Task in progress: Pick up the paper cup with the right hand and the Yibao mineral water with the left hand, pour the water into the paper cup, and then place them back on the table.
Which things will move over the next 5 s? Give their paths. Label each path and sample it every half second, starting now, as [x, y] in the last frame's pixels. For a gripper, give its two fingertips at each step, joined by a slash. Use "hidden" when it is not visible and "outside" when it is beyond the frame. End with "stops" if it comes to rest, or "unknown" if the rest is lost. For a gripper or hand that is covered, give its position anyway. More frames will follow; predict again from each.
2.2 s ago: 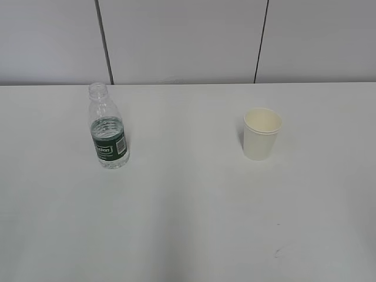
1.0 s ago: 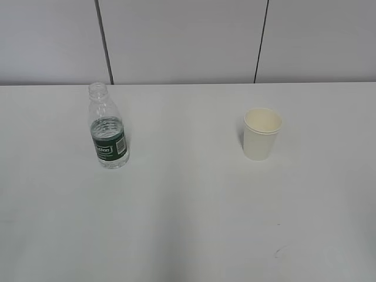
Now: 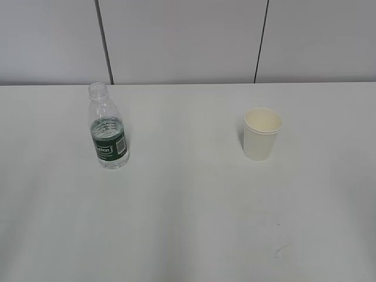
robot's left gripper: outside outside outside outside outside/[14, 106] [9, 100]/[43, 108] [36, 107]/[67, 119] [42, 109]/[72, 121] stops
robot's right gripper: outside outside outside [375, 82]/outside [345, 101]/outside [306, 118]/[333, 112] [297, 141]/[321, 136] [292, 148]/[321, 143] [286, 152]/[318, 147] [279, 148]/[309, 143] [266, 150]/[293, 144]

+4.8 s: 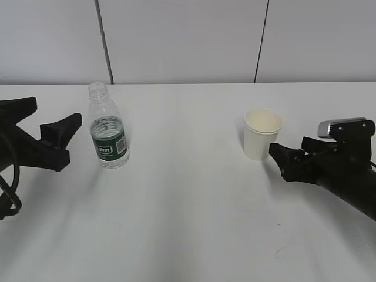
robot's left gripper: [42, 107]/[73, 119] [42, 107]/[73, 118] [42, 107]/[73, 118] [42, 107]/[73, 119] [44, 107]/[74, 119] [45, 107]/[76, 120] [54, 118]/[83, 131] [66, 134]/[92, 146] [76, 134]/[103, 146] [92, 135]/[117, 144] [100, 132]/[124, 140]
robot's right gripper: [274, 149]/[303, 144] [258, 151]/[283, 143] [252, 143]/[277, 135] [244, 140]/[268, 131] [244, 140]/[267, 131] [244, 134]/[268, 126] stops

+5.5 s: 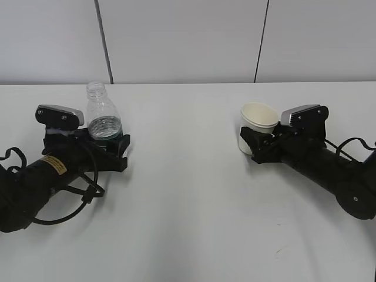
clear water bottle with green label: [106, 127] [105, 125] [108, 120] [112, 114] [115, 109] [111, 107] [106, 108] [101, 106] [97, 104] [98, 103] [100, 102]
white paper cup: [257, 130] [255, 131] [245, 139] [235, 147] [225, 154] [212, 153] [193, 152] [183, 153] [175, 154] [174, 152] [173, 150]
robot's left gripper: [104, 133]/[125, 139] [107, 134]/[123, 138] [114, 136]/[129, 141] [117, 121]/[132, 128] [118, 118]/[133, 126] [114, 115]/[128, 126] [106, 118]/[120, 131] [97, 114]/[111, 128] [91, 110]/[103, 126] [92, 104]/[103, 122] [99, 99]/[107, 119]
robot's right gripper: [245, 133]/[265, 126] [244, 133]/[264, 126] [230, 146]/[248, 134] [221, 154]/[236, 141] [217, 162]/[230, 148] [203, 161]/[216, 144] [184, 160]/[196, 142] [179, 162]/[190, 143] [169, 161]/[179, 141] stops

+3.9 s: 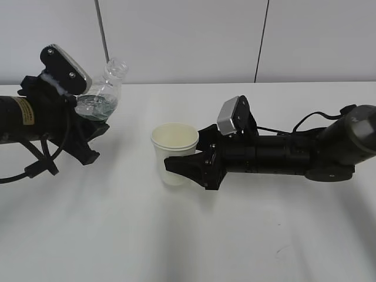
clear water bottle with green label: [97, 104] [98, 103] [100, 102] [101, 102] [98, 103] [95, 100] [96, 95] [99, 92] stops
robot's left gripper: [91, 110]/[104, 125] [89, 105]/[101, 123] [99, 99]/[108, 118] [93, 101]/[100, 121] [90, 100]/[95, 120] [87, 97]/[91, 118] [91, 88]/[94, 110] [94, 84]/[96, 106] [93, 85]/[93, 107] [94, 84]/[93, 106] [94, 82]/[92, 103]

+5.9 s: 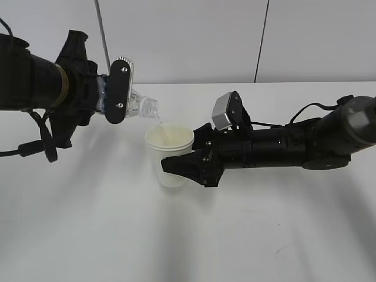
clear water bottle with green label: [102, 96] [102, 96] [103, 96] [105, 96] [106, 96] [108, 93] [109, 91] [112, 91] [115, 91] [113, 84] [113, 75]
white paper cup: [170, 155] [170, 155] [171, 155] [171, 156] [171, 155] [171, 154] [172, 153] [174, 149] [177, 145] [188, 134] [208, 120]
robot's left gripper: [95, 83]/[92, 104] [95, 81]/[92, 102] [94, 80]/[91, 101] [94, 79]/[90, 100] [98, 78]/[93, 99] [98, 79]/[97, 100] [96, 83]/[103, 104] [104, 98]/[115, 116] [108, 99]/[122, 114] [105, 96]/[121, 107] [105, 84]/[121, 92]
robot's right gripper: [167, 164]/[175, 145] [167, 164]/[175, 145] [167, 164]/[175, 145] [167, 164]/[175, 145] [167, 164]/[175, 145] [167, 164]/[175, 145] [167, 161]/[176, 143] [170, 158]/[181, 141] [171, 151]/[182, 136] [178, 140]/[193, 127] [200, 124]/[217, 114]

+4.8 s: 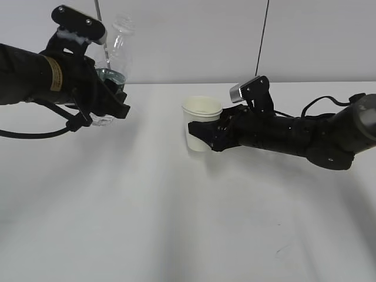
clear water bottle with green label: [112, 74] [115, 78] [111, 80] [101, 88] [103, 101] [104, 105] stops
white paper cup: [201, 123] [221, 114] [239, 106] [252, 99] [257, 100] [259, 101] [260, 105] [261, 108] stops
robot's left gripper: [105, 86]/[121, 96] [115, 94]/[130, 101] [115, 92]/[129, 97] [106, 97]/[119, 100] [109, 109]/[122, 112] [110, 112]/[123, 115] stops
robot's right gripper: [193, 128]/[208, 117] [211, 117]/[228, 108] [228, 108]/[247, 103] [240, 99]/[260, 96] [245, 100]/[265, 98] [246, 99]/[267, 98] [250, 104]/[271, 103] [249, 109]/[269, 108] [249, 109]/[269, 107] [247, 111]/[270, 109] [248, 115]/[271, 113]

